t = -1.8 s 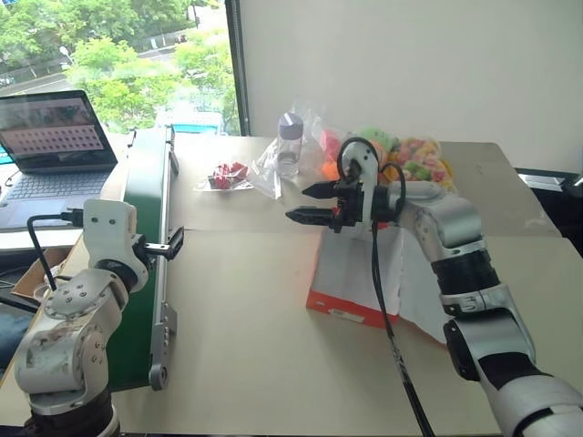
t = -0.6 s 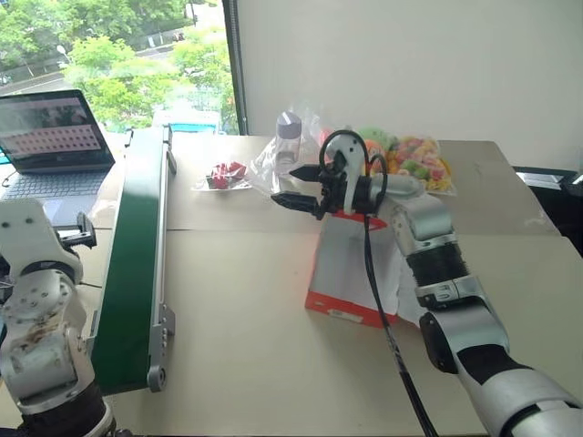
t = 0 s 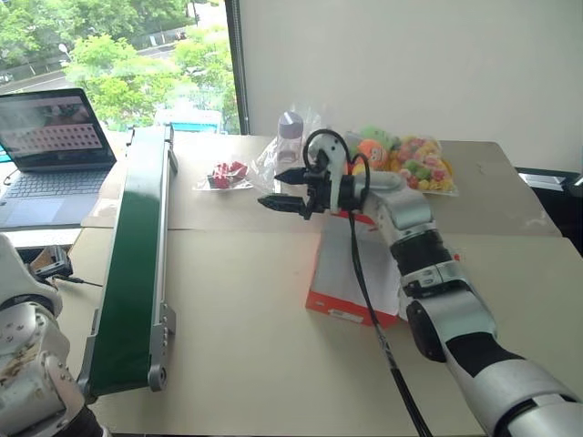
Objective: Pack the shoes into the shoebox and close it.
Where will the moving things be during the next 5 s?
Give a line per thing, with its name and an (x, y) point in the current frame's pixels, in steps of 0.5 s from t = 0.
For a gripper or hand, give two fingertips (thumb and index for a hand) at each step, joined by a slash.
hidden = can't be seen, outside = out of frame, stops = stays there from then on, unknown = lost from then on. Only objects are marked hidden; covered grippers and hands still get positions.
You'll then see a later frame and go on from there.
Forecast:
cream clog shoe: hidden hidden hidden hidden (3, 158) (33, 162) (84, 168) (124, 179) (120, 213) (122, 219) (117, 221)
left gripper: (0, 259)/(55, 247) (0, 211)/(49, 203) (31, 198)/(91, 195) (51, 195)/(115, 197) (62, 199)/(126, 202) (68, 203)/(131, 205) (72, 205)/(134, 206) (73, 210)/(134, 209) (77, 217)/(135, 217) (106, 221)/(136, 218) (114, 222)/(130, 218)
right gripper: (257, 200)/(274, 178) (258, 184)/(280, 163) (260, 173)/(282, 153) (263, 175)/(284, 155) (264, 181)/(285, 162) (266, 185)/(286, 165) (268, 189)/(289, 169) (270, 193)/(291, 172) (271, 189)/(294, 170) (277, 187)/(300, 168) (275, 187)/(299, 168)

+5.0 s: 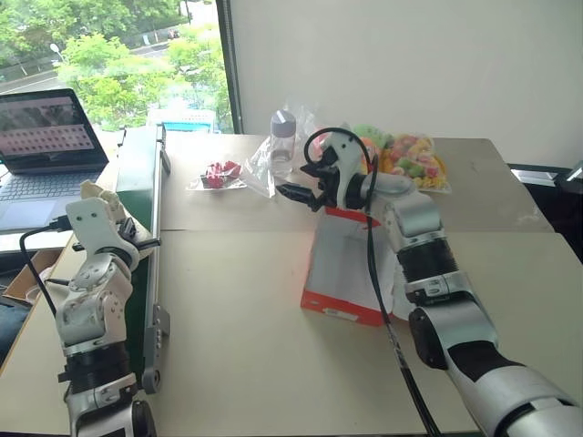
cream clog shoe: (117, 221) (129, 180) (211, 157) (285, 142) (290, 149) (293, 145) (294, 136) (295, 140) (297, 151) (339, 161) (363, 206)
left gripper: (114, 222)/(130, 218) (127, 179)/(140, 178) (212, 158)/(224, 157) (291, 141)/(302, 143) (301, 145)/(311, 148) (303, 141)/(313, 145) (303, 134)/(313, 137) (305, 140)/(314, 144) (305, 155)/(315, 161) (290, 156)/(309, 177) (278, 154)/(303, 183)
right gripper: (275, 187)/(299, 168) (272, 183)/(297, 168) (286, 143)/(304, 150) (297, 106)/(310, 132) (303, 113)/(316, 136) (308, 127)/(320, 149) (308, 123)/(317, 150) (304, 122)/(310, 146) (298, 134)/(302, 148) (332, 146)/(335, 153) (353, 188)/(356, 193)

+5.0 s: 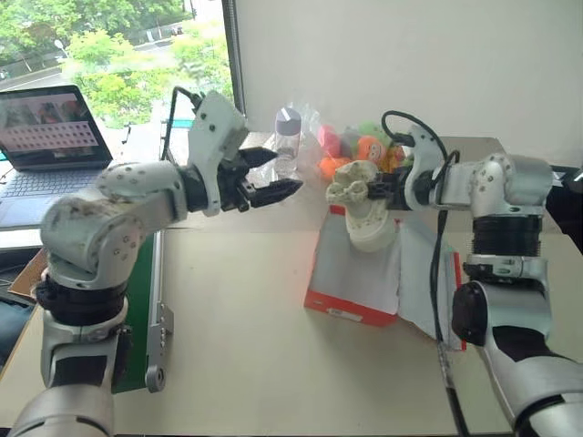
cream clog shoe: (363, 206) (371, 263) (390, 266) (397, 270) (390, 269) stops
cream clog shoe: hidden hidden hidden hidden hidden hidden (110, 122) (149, 147) (145, 177) (139, 207) (136, 216)
red shoebox with hinged lid: (375, 273) (375, 273) (401, 273) (414, 275) stops
left gripper: (278, 154)/(303, 183) (292, 170)/(315, 197) (301, 169)/(323, 195) (302, 169)/(323, 196) (299, 168)/(322, 194) (202, 175)/(248, 189) (107, 194)/(170, 197) (83, 218)/(144, 214) (107, 224)/(165, 215) (117, 228)/(171, 215) (128, 227)/(151, 219)
right gripper: (353, 188)/(356, 193) (359, 242)/(363, 246) (376, 249)/(379, 241) (380, 256)/(384, 232) (379, 235)/(393, 213) (328, 208)/(345, 186) (271, 196)/(287, 171) (242, 204)/(257, 175) (247, 206)/(263, 175) (254, 203)/(272, 173) (256, 202)/(275, 173)
human hand: outside outside outside outside outside outside (56, 104)/(71, 93) (34, 112)/(50, 96) outside outside outside

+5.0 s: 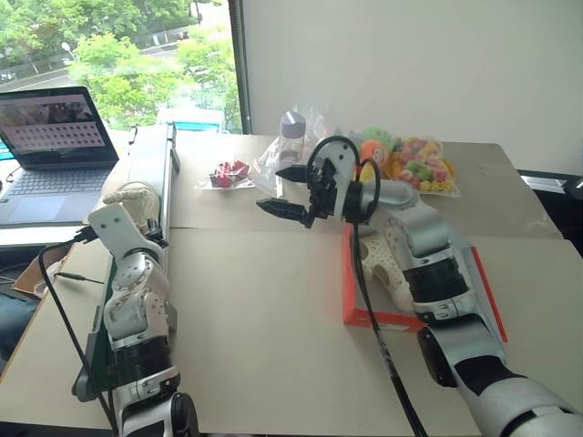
cream clog shoe: (388, 269) (388, 269) (388, 269) (388, 269) (388, 269) (388, 269) (388, 269) (389, 269) (392, 270) (397, 267) (400, 262)
cream clog shoe: (136, 216) (216, 158) (259, 148) (295, 139) (316, 132) (353, 162) (371, 231) (371, 258) (374, 267) (377, 269) (379, 265)
left gripper: (128, 227)/(151, 219) (209, 165)/(218, 161) (252, 151)/(261, 147) (287, 140)/(296, 136) (278, 152)/(298, 152) (273, 178)/(307, 186) (286, 194)/(319, 206) (281, 193)/(314, 206) (279, 195)/(312, 209) (278, 197)/(311, 211) (277, 199)/(310, 214)
right gripper: (256, 202)/(275, 173) (288, 101)/(294, 113) (301, 106)/(306, 121) (311, 112)/(315, 128) (328, 114)/(332, 121) (364, 140)/(368, 146) (377, 206)/(380, 211) (373, 236)/(376, 240) (373, 249)/(376, 252) (376, 254)/(379, 255) (380, 257)/(383, 253)

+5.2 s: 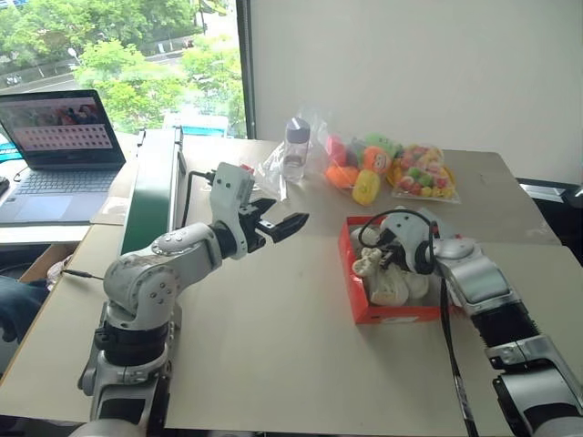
cream clog shoe: (400, 262) (411, 265) (416, 267) (413, 264) (411, 261) (416, 263) (421, 265) (413, 259) stops
cream clog shoe: (379, 266) (390, 270) (394, 273) (389, 270) (384, 268) (390, 269) (394, 270) (385, 266) stops
red shoebox with hinged lid: (417, 269) (422, 272) (425, 273) (423, 270) (421, 268) (425, 269) (430, 270) (422, 265) (428, 257) (435, 249) (433, 241)
left gripper: (276, 200)/(309, 215) (277, 203)/(310, 218) (276, 202)/(310, 217) (279, 204)/(312, 221) (282, 210)/(313, 229) (299, 222)/(326, 247) (329, 229)/(342, 263) (327, 229)/(332, 268) (312, 210)/(318, 249) (297, 190)/(305, 231) (285, 174)/(294, 216)
right gripper: (380, 263)/(383, 259) (380, 277)/(377, 270) (379, 285)/(371, 272) (373, 265)/(377, 246) (368, 235)/(391, 219) (403, 225)/(431, 217) (480, 283)/(502, 282) (475, 342)/(493, 348) (481, 311)/(496, 314) (487, 281)/(499, 281) (475, 254)/(486, 252)

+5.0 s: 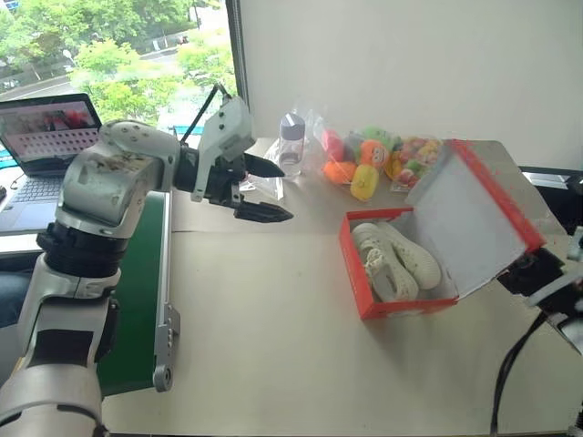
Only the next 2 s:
red shoebox with hinged lid: (433, 241) (399, 260) (397, 263) (394, 266) (398, 263)
left gripper: (285, 174)/(294, 216) (283, 178)/(292, 219) (269, 183)/(281, 224) (258, 194)/(273, 235) (259, 225)/(271, 267)
right gripper: (475, 254)/(486, 252) (413, 214)/(419, 218) (360, 256)/(363, 258) (351, 259)/(354, 261) (374, 237)/(378, 238)

